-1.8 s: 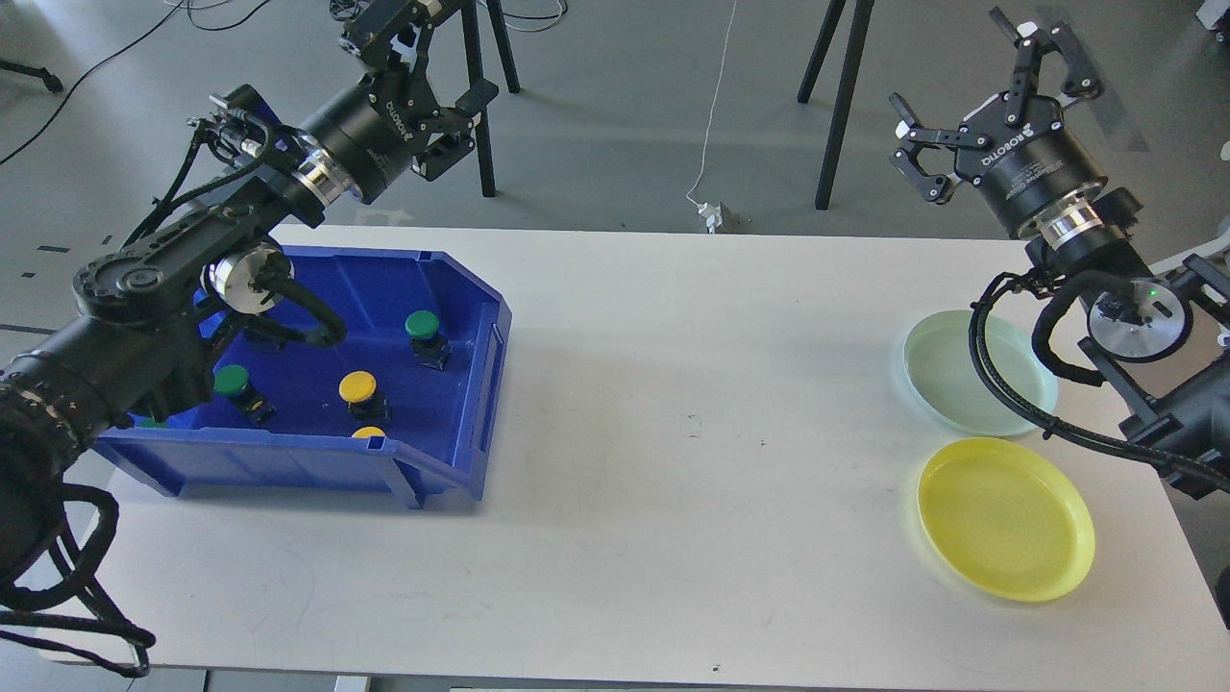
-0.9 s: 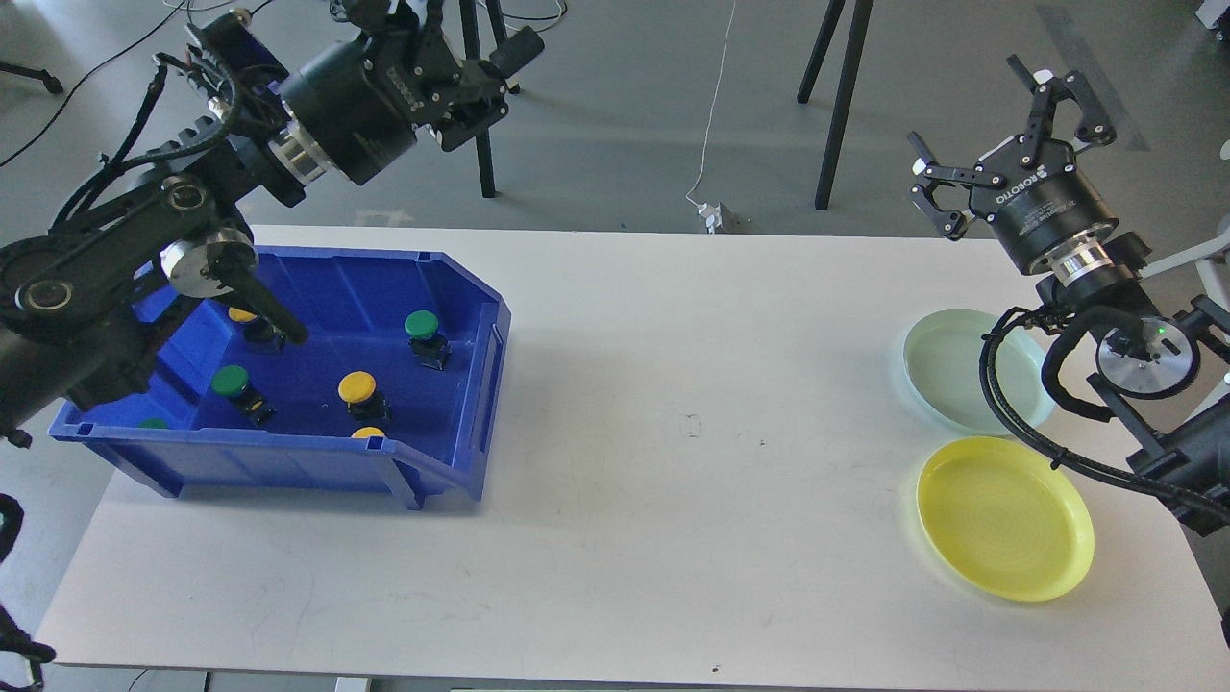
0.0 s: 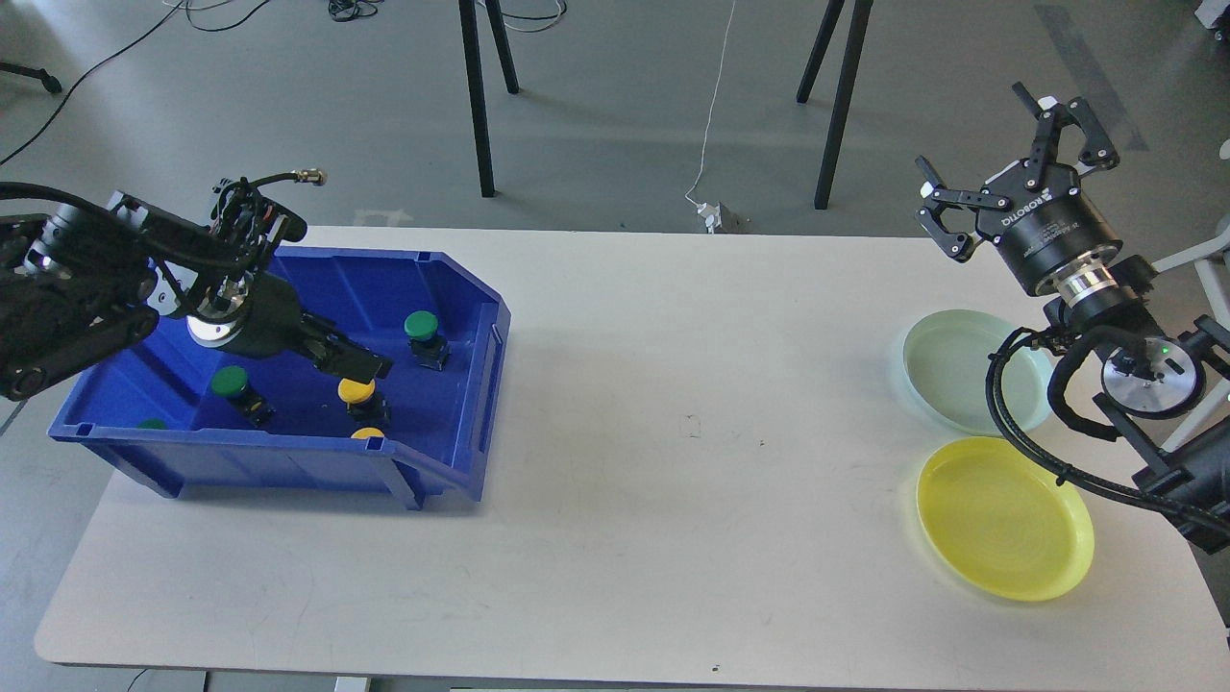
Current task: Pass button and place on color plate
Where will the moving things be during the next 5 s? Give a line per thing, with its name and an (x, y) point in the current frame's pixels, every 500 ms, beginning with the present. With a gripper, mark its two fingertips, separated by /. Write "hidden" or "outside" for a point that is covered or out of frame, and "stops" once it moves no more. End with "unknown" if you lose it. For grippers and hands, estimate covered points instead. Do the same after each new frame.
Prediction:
yellow push button: (363, 396) (363, 396) (365, 399) (366, 387) (367, 352) (485, 259) (631, 214) (652, 208) (650, 210) (696, 206) (897, 366)
robot's left gripper: (374, 366)/(318, 333) (385, 388)/(329, 357) (382, 397)/(330, 370) (370, 398)/(353, 389) (354, 354)/(353, 353) (529, 178)/(529, 179) (632, 199)/(631, 201) (633, 203)/(631, 204) (633, 202)/(631, 204) (631, 178)/(611, 217) (594, 149)/(579, 200)
robot's right gripper: (1015, 88)/(925, 155) (1016, 93)/(927, 159) (1018, 110)/(929, 174) (1022, 115)/(933, 178) (1034, 108)/(943, 170) (893, 174)/(831, 256) (754, 200)/(695, 284) (723, 157)/(663, 246) (644, 188)/(639, 197) (643, 192)/(643, 193) (890, 299)/(890, 299)

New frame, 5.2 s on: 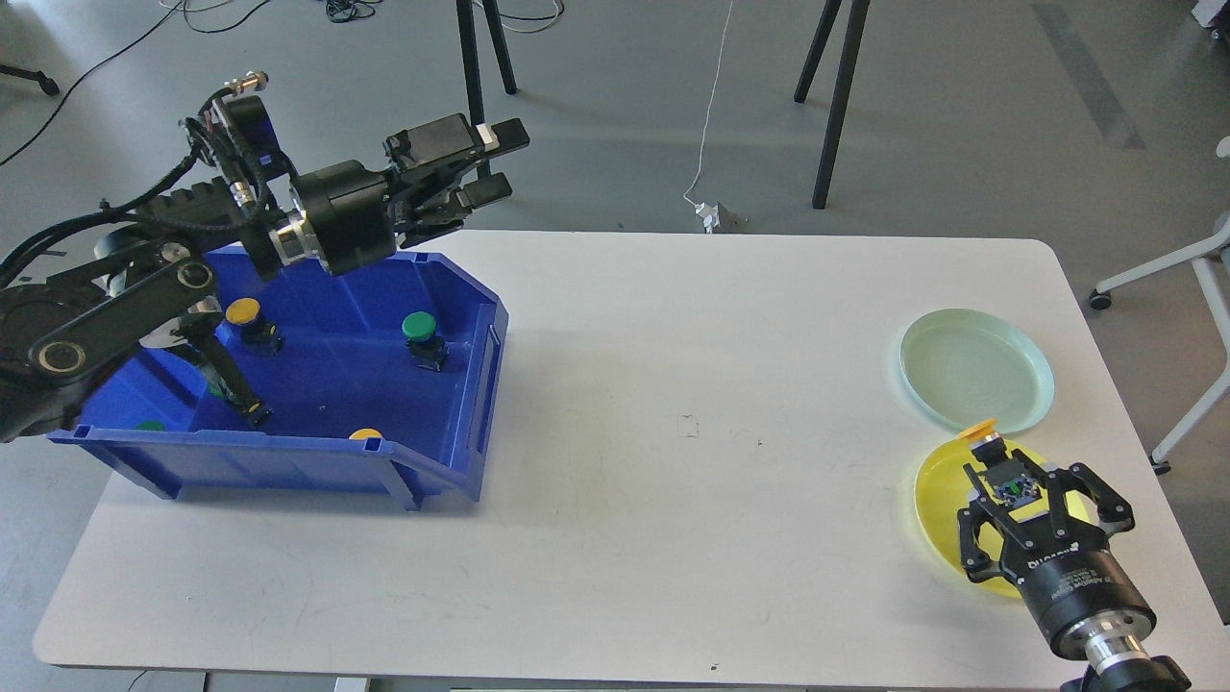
yellow push button: (999, 465) (1057, 525) (1053, 534) stops
green push button: (240, 394) (240, 394) (240, 394) (240, 394) (240, 394) (240, 394) (244, 394) (252, 396) (250, 359) (266, 241) (453, 182)
robot's left gripper: (524, 145)/(508, 196) (400, 254)/(349, 254) (356, 279)/(299, 275) (300, 314)/(237, 302) (239, 367)/(170, 350) (250, 380)/(182, 362) (259, 395)/(195, 379) (245, 396)/(230, 392) (245, 365)/(236, 363) (233, 249)/(226, 250) (402, 173)/(399, 179)
robot's right gripper: (981, 436)/(980, 436) (1062, 514)/(1031, 516) (1108, 502)/(1010, 503) (1178, 325)/(1066, 334) (1187, 318)/(1073, 329) (1156, 204)/(1041, 237) (1122, 122)/(1011, 171) (1122, 128)/(1012, 177) (1106, 154)/(1002, 203) (1090, 167)/(994, 218) (1095, 149)/(1006, 220)

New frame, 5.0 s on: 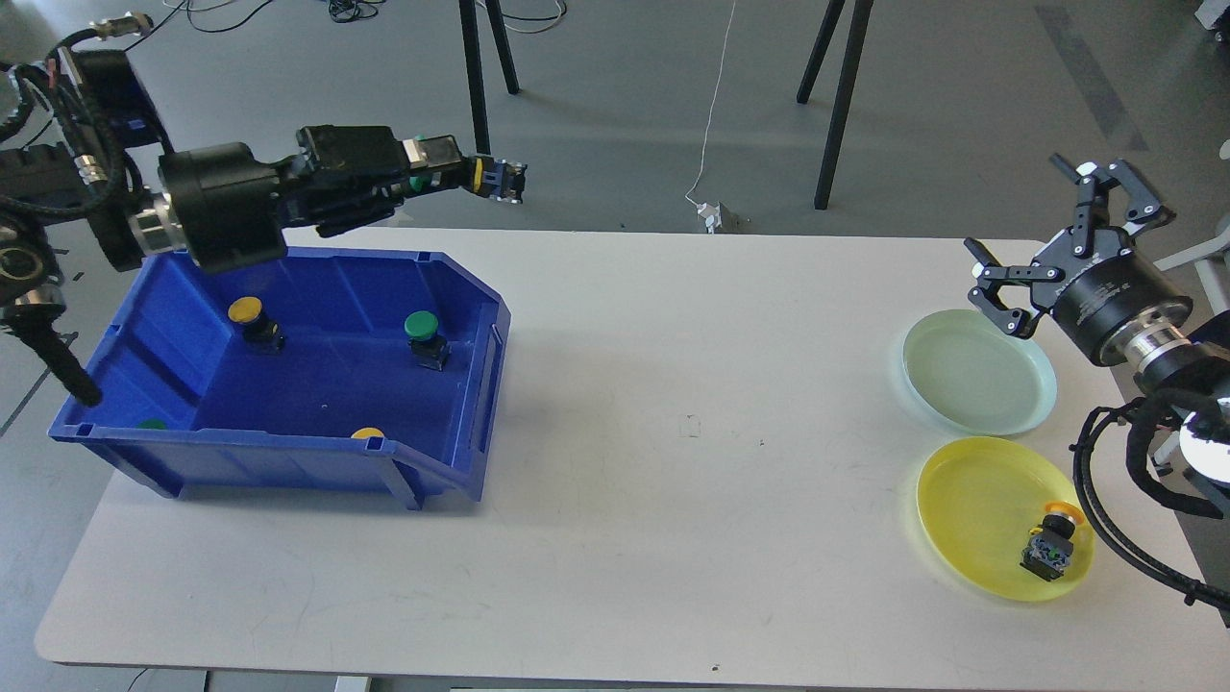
green push button: (471, 177) (594, 225) (598, 242) (598, 244) (598, 248) (596, 246) (596, 246) (596, 246) (598, 246) (704, 240) (945, 335)
robot's left gripper: (434, 172)/(432, 178) (578, 233)/(574, 238) (578, 241)/(574, 247) (578, 241)/(574, 246) (580, 238)/(576, 245) (578, 238)/(574, 244) (578, 238)/(574, 244) (579, 238)/(575, 245) (581, 229)/(566, 253) (579, 215)/(558, 253) (578, 216)/(557, 254)
robot's right gripper: (1065, 156)/(983, 230) (808, 204)/(757, 293) (671, 186)/(629, 282) (582, 214)/(571, 241) (579, 228)/(579, 228) (604, 202)/(577, 260) (634, 201)/(590, 293) (595, 246)/(595, 247) (601, 242)/(601, 242) (715, 241)/(715, 241) (951, 341)/(951, 341)

